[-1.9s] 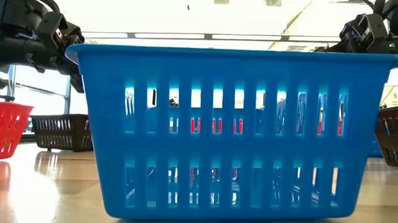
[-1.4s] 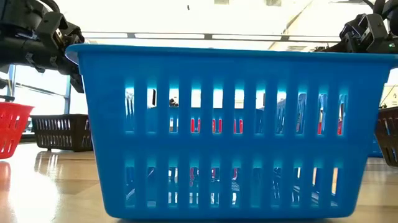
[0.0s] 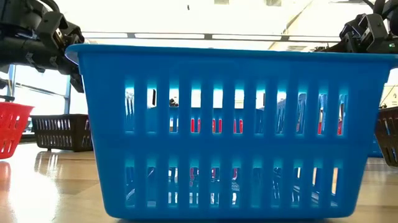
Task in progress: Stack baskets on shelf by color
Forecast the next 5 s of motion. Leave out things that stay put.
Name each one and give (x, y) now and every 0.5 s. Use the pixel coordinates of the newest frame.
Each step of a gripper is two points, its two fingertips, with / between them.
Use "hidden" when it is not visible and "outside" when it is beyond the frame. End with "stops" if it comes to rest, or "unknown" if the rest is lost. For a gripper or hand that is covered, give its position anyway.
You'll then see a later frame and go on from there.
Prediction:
small blue basket: (371, 136) (371, 136) (371, 136) (371, 136) (371, 136) (371, 136) (371, 136) (371, 136) (344, 112) (317, 88) (290, 64)
robot's right gripper: (307, 61)/(304, 68) (307, 60)/(304, 69) (308, 34)/(306, 46) (322, 6)/(320, 19) (336, 32)/(338, 43) (363, 58)/(365, 69) (393, 86)/(392, 93) outside outside (359, 77)/(359, 77) (290, 49)/(290, 49)

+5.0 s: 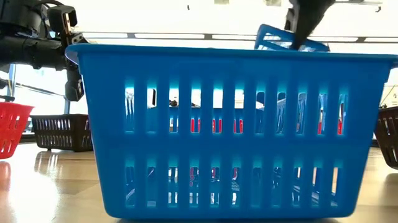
small blue basket: (290, 64) (267, 73) (262, 93) (262, 115) (262, 121) (262, 124) stops
robot's left gripper: (114, 67)/(113, 58) (114, 67)/(113, 58) (114, 67)/(113, 59) (114, 68)/(113, 59) (114, 67)/(113, 58) (114, 67)/(113, 58) (113, 67)/(111, 54) (116, 29)/(111, 13) (131, 11)/outside outside outside
robot's right gripper: (290, 49)/(290, 49) (264, 67)/(264, 67) (264, 97)/(264, 97) (267, 109)/(267, 109) (267, 110)/(267, 110) (266, 110)/(265, 109) (262, 93)/(262, 93) (240, 65)/(242, 66) (234, 49)/(236, 51) (240, 51)/(242, 52) (243, 53)/(246, 53)

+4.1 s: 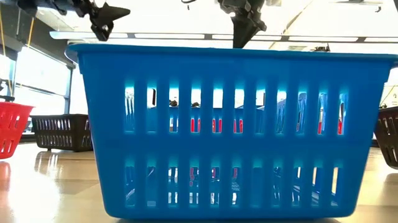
red basket: (5, 129) (5, 129) (5, 129) (5, 129) (5, 129) (5, 129) (4, 126) (2, 117) (1, 110) (48, 92) (105, 68)
robot's left gripper: (129, 11)/outside outside outside outside outside outside outside outside outside outside (106, 10)/(105, 10)
robot's right gripper: (236, 49)/(239, 51) (241, 51)/(244, 52) (244, 54)/(246, 54) stops

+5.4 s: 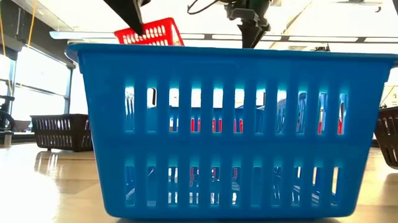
red basket: (152, 49) (163, 63) (165, 76) (167, 100) (169, 118) (170, 123) stops
robot's left gripper: (144, 37)/(143, 37) (165, 51)/(164, 51) (167, 74)/(167, 74) (163, 96)/(163, 96) (161, 103)/(161, 103) (159, 103)/(159, 103) (158, 101)/(156, 102) (158, 78)/(156, 78) (156, 57)/(154, 56) (149, 51)/(147, 47) (145, 45)/(142, 40)
robot's right gripper: (245, 54)/(247, 55) (245, 54)/(248, 55) (245, 54)/(248, 55) (245, 54)/(248, 55) (247, 55)/(251, 55) (247, 54)/(251, 55) (248, 45)/(252, 47) (259, 22)/(261, 27) outside outside outside

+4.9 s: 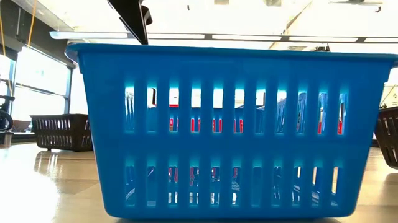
brown basket: (394, 136) (394, 136) (394, 136) (394, 136) (393, 119) (370, 76) (289, 21) (238, 44) (221, 65) (216, 84) (214, 99)
robot's left gripper: (145, 45)/(143, 41) (144, 43)/(141, 38) (144, 43)/(141, 38) (144, 43)/(141, 39) (144, 43)/(141, 39) (138, 46)/(135, 41) (130, 51)/(127, 47) (131, 60)/(130, 58) (131, 67)/(130, 66) (130, 70)/(130, 70) (128, 72)/(129, 71)
robot's right gripper: outside outside outside outside outside outside outside (252, 39)/(252, 39) (227, 60)/(227, 60) (220, 78)/(220, 78) (220, 94)/(220, 94)

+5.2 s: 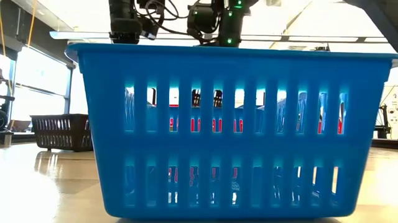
brown basket: (214, 104) (213, 118) (213, 126) hidden hidden hidden hidden hidden hidden hidden hidden
robot's left gripper: (127, 72)/(128, 72) (125, 73)/(126, 72) (125, 73)/(126, 72) (125, 73)/(126, 71) (125, 70)/(125, 66) (144, 58)/(140, 51) (179, 34)/(174, 25) (199, 54)/(193, 47) (213, 84)/(205, 80) (212, 111)/(205, 111) (207, 129)/(203, 130)
robot's right gripper: (219, 97)/(219, 97) (222, 107)/(222, 107) (220, 108)/(220, 107) (220, 95)/(220, 95) (228, 70)/(230, 71) (240, 40)/(243, 42) (249, 20)/(252, 22) (264, 4)/(266, 7) (267, 2)/(269, 5) stops

